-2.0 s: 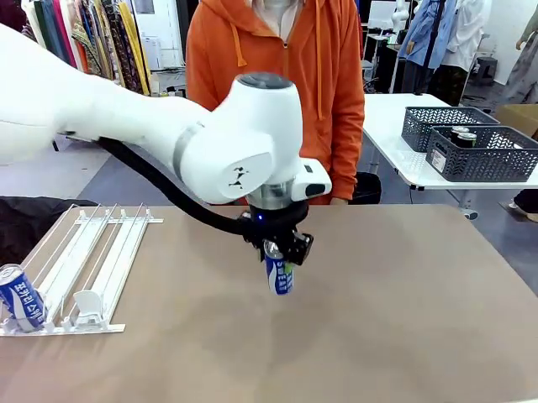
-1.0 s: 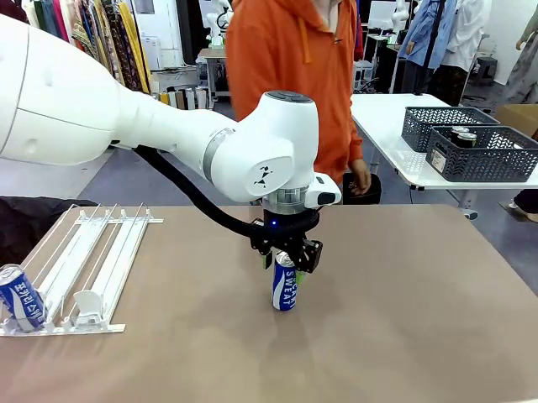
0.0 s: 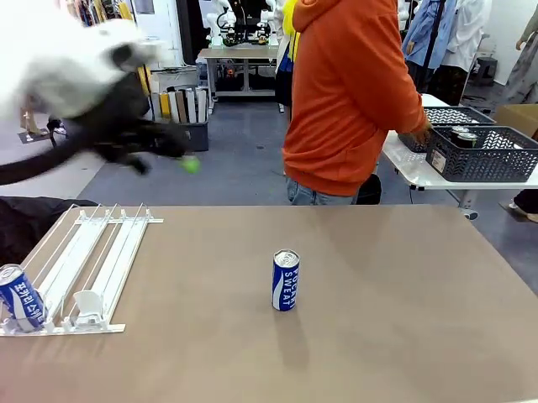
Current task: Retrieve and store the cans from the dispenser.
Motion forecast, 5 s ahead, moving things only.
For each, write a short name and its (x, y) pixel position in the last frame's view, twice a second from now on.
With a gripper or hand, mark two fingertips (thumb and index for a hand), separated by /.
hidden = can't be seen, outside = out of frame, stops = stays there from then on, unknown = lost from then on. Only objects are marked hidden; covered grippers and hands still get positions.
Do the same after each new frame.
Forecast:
blue Pocari Sweat can: (285, 280) (285, 280) (285, 280) (285, 280) (285, 280) (285, 280) (285, 280) (285, 280) (285, 280) (287, 280) (345, 261)
dark gray plastic basket: (446, 129) (491, 65) (460, 197) (455, 251) (457, 255) stops
hand on the left: (430, 125)/(429, 138) (477, 81)/(476, 92) (390, 165)/(394, 188) (389, 200)/(388, 226) (351, 205)/(348, 226) (269, 207)/(263, 217) outside outside (277, 201)/(279, 216) (305, 264)/(294, 286) (356, 244)/(356, 268)
hand on the right: outside (433, 65)/(440, 68) (436, 156)/(448, 152) (451, 200)/(463, 195) (420, 204)/(429, 202) (344, 203)/(350, 207) (331, 208)/(336, 215) (330, 210)/(335, 218) (342, 208)/(346, 217) (364, 207)/(369, 215) outside
robot's left gripper: (188, 170)/(146, 172) (4, 166)/outside outside outside outside outside outside (4, 267)/outside (31, 281)/outside (41, 282)/outside (39, 288)/outside

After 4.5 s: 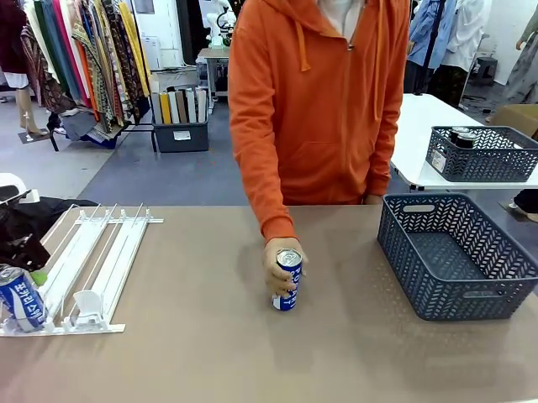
blue Pocari Sweat can: (287, 280) (345, 261) (403, 242) (449, 228) stops
blue Pocari Sweat can: (21, 298) (21, 298) (21, 298) (19, 293) (10, 268) (2, 243) (4, 245) (105, 247) (209, 251) (230, 265) (251, 280)
hand on the left: (305, 264)/(294, 286) (356, 244)/(356, 268) (406, 223)/(418, 249) (446, 207)/(467, 234) outside outside outside outside outside outside outside
hand on the right: (364, 207)/(369, 215) outside outside outside outside (327, 211)/(332, 219) (325, 210)/(330, 218) (327, 209)/(332, 217) (329, 208)/(334, 217) outside outside
robot's left gripper: (41, 282)/outside (39, 288)/outside (31, 293)/outside (27, 293)/outside (9, 265)/outside outside outside (41, 229)/(9, 233) (250, 254)/(224, 247) (284, 274)/(261, 266) (279, 293)/(258, 281)

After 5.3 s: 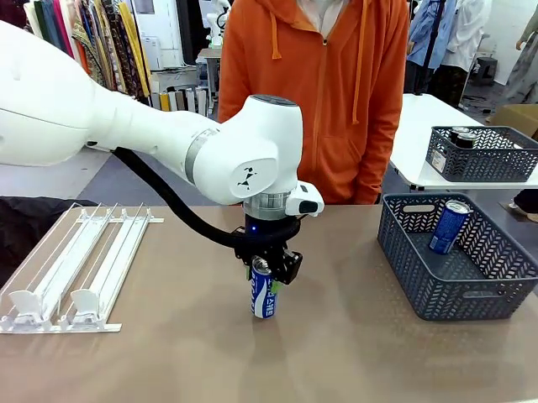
blue Pocari Sweat can: (264, 289) (265, 289) (266, 290) (266, 290) (293, 280) (397, 221) (414, 223) (411, 227) stops
hand on the left: outside outside outside (282, 218)/(265, 228) (302, 243)/(291, 259) (411, 195)/(408, 214) (428, 195)/(424, 210) (312, 185)/(307, 193) outside outside (289, 191)/(286, 202)
hand on the right: outside outside outside (347, 210)/(352, 218) (349, 208)/(354, 216) (350, 207)/(355, 216) (349, 206)/(354, 214) (333, 208)/(338, 217) (326, 208)/(331, 217) (335, 205)/(341, 212) (386, 191)/(393, 196)
robot's left gripper: (275, 291)/(254, 278) (282, 289)/(251, 271) (286, 264)/(248, 248) (167, 177)/(131, 187) outside/(1, 206) outside stops

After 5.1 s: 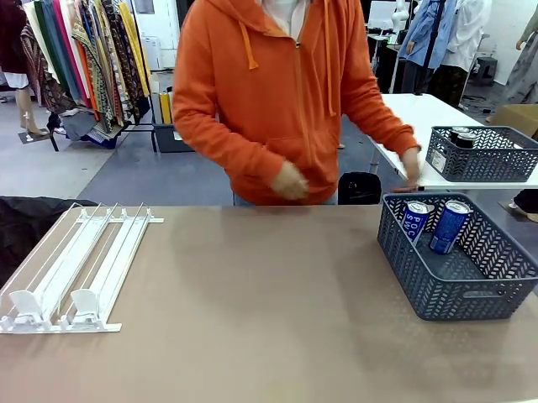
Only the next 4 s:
blue Pocari Sweat can: (449, 228) (449, 228) (444, 161) (455, 72) hidden (432, 123) stops
blue Pocari Sweat can: (410, 227) (410, 227) (413, 165) (454, 80) hidden (437, 128) stops
dark gray plastic basket: (457, 255) (457, 255) (458, 180) (483, 78) (422, 126) (448, 129) stops
hand on the left: (307, 184)/(305, 196) (393, 201)/(394, 233) (403, 157)/(409, 175) (477, 75)/(477, 84) (428, 118)/(427, 127) (437, 124)/(434, 134) outside outside outside
hand on the right: (408, 186)/(414, 190) (462, 203)/(483, 208) (429, 140)/(450, 139) (429, 62)/(447, 56) outside outside (378, 143)/(383, 146) (343, 202)/(349, 206) (301, 206)/(307, 213)

